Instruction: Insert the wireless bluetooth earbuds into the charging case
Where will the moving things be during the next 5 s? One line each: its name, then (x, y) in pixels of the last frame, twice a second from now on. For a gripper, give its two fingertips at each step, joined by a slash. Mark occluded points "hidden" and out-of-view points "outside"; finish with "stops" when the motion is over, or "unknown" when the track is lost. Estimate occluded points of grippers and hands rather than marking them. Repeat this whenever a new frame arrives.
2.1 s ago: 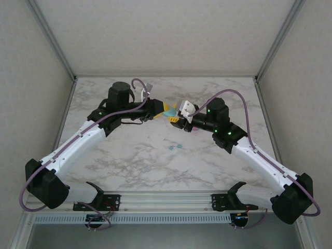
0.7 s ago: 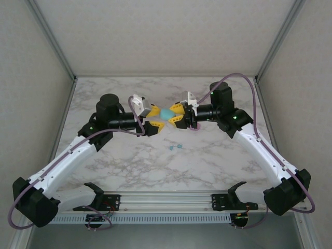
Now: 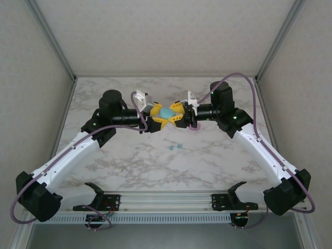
teal charging case: (167, 113) (167, 113) (167, 114) (168, 114) (167, 114) (167, 114) (166, 113) (165, 111) (164, 107) (162, 103) (162, 102)
robot's left gripper: (165, 111)/(167, 121) (166, 112)/(167, 120) (166, 112)/(168, 121) (166, 114)/(168, 120) (166, 113)/(167, 120) (165, 114)/(166, 121) (165, 113)/(167, 119) (162, 109)/(165, 114) (161, 104)/(164, 109) (161, 101)/(164, 107) (160, 99)/(164, 106)
robot's right gripper: (169, 120)/(169, 112) (169, 120)/(169, 113) (169, 121)/(169, 113) (169, 122)/(169, 113) (170, 122)/(171, 111) (172, 117)/(174, 106) (171, 108)/(177, 97) (181, 100)/(190, 93) (167, 95)/(171, 101) (162, 102)/(163, 105) (162, 100)/(162, 103)

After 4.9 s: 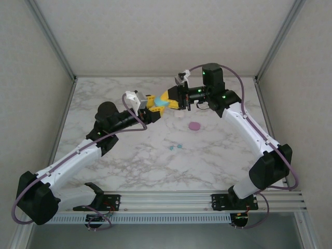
robot's right gripper: (162, 100)/(163, 103) (162, 98)/(162, 101) (162, 96)/(164, 103) (175, 104)/(180, 98) (169, 110)/(175, 102) (169, 107)/(175, 100) (168, 106)/(173, 100) (168, 105)/(174, 101) (170, 96)/(176, 92) (170, 92)/(178, 89) (187, 90)/(197, 87)

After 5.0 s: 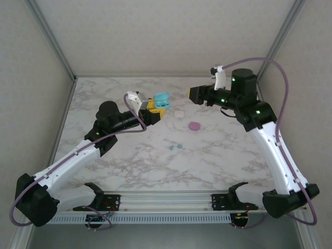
teal charging case: (162, 101) (149, 101) (147, 101) (146, 101) (147, 102) (147, 102) (147, 102) (146, 101) (146, 102) (148, 104) (149, 105)
teal earbud: (172, 148) (172, 148) (172, 148) (172, 148) (172, 148) (172, 148) (171, 148) (169, 142) (167, 129) (166, 116) (164, 107)
robot's left gripper: (160, 103)/(164, 108) (148, 103)/(152, 109) (146, 103)/(150, 109) (145, 104)/(149, 109) (145, 104)/(150, 109) (145, 104)/(150, 109) (145, 104)/(150, 109) (145, 104)/(149, 109) (138, 102)/(143, 106) (143, 105)/(148, 109) (149, 108)/(153, 113)
robot's right gripper: (188, 91)/(198, 89) (180, 131)/(186, 132) (168, 142)/(174, 142) (168, 145)/(174, 145) (167, 148)/(172, 148) (168, 148)/(172, 148) (168, 149)/(172, 148) (167, 148)/(169, 148) (165, 119)/(166, 120) (164, 110)/(165, 111) (163, 102)/(164, 103)

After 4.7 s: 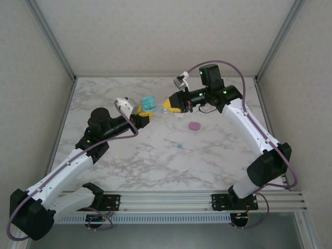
teal earbud: (165, 110) (164, 105) (163, 102) (155, 105) (152, 107) stops
robot's left gripper: (147, 107)/(151, 111) (149, 108)/(153, 113) (149, 107)/(153, 112) (152, 106)/(156, 112) (153, 106)/(157, 111) (153, 105)/(157, 110) (153, 105)/(157, 109) (153, 103)/(157, 108) stops
robot's right gripper: (164, 107)/(165, 108) (162, 99)/(163, 101) (162, 99)/(163, 101) (153, 103)/(154, 104) (150, 103)/(151, 104) (150, 103)/(151, 103) (150, 103)/(152, 103) (150, 101)/(152, 101) (150, 100)/(153, 101) (149, 101)/(152, 102) (149, 103)/(151, 103)

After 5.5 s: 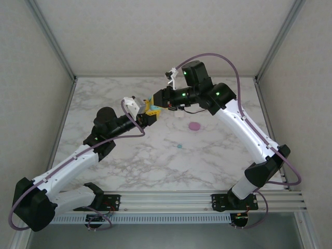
teal charging case: (157, 103) (157, 103) (154, 101) (149, 99) (147, 100) (144, 101) (145, 101) (146, 101) (145, 101) (145, 101) (151, 105)
teal earbud: (154, 107) (154, 107) (152, 105) (148, 102) (145, 104) (143, 105) (144, 105) (144, 105) (144, 105) (144, 105) (149, 108)
robot's left gripper: (155, 104)/(159, 109) (155, 105)/(159, 110) (153, 102)/(157, 106) (146, 101)/(151, 105) (142, 102)/(147, 107) (142, 104)/(147, 108) (144, 104)/(149, 109) (144, 104)/(149, 109) (144, 104)/(149, 108) (144, 104)/(149, 108) (150, 108)/(154, 112)
robot's right gripper: (151, 103)/(154, 105) (152, 100)/(155, 101) (152, 101)/(158, 102) (189, 110)/(196, 112) (174, 139)/(180, 139) (171, 141)/(176, 141) (175, 147)/(180, 146) (175, 143)/(180, 142) (176, 147)/(181, 146) (177, 147)/(180, 146) (176, 106)/(178, 106)

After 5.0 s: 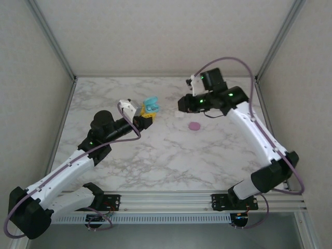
teal charging case: (151, 105) (157, 108) (158, 107) stops
teal earbud: (149, 108) (155, 112) (155, 111) (156, 110) (156, 110) (156, 110) (156, 109) (156, 111) hidden hidden hidden
teal earbud: hidden (168, 105) (165, 107) (163, 109) (163, 109) (163, 109) (162, 108) (162, 110) hidden hidden hidden
robot's left gripper: (149, 107)/(154, 112) (155, 110)/(159, 116) (156, 109)/(160, 115) (157, 109)/(160, 115) (157, 109)/(161, 115) (157, 109)/(161, 115) (157, 108)/(160, 114) (158, 109)/(161, 115) (158, 109)/(161, 115) (159, 106)/(163, 111) (159, 106)/(163, 111)
robot's right gripper: (176, 108)/(179, 108) (166, 102)/(167, 102) (162, 105)/(164, 106) (161, 106)/(163, 107) (160, 106)/(163, 107) (161, 105)/(165, 107) (167, 100)/(172, 101) (161, 94)/(168, 97) (160, 104)/(167, 108) (158, 108)/(161, 112) (159, 107)/(161, 110)

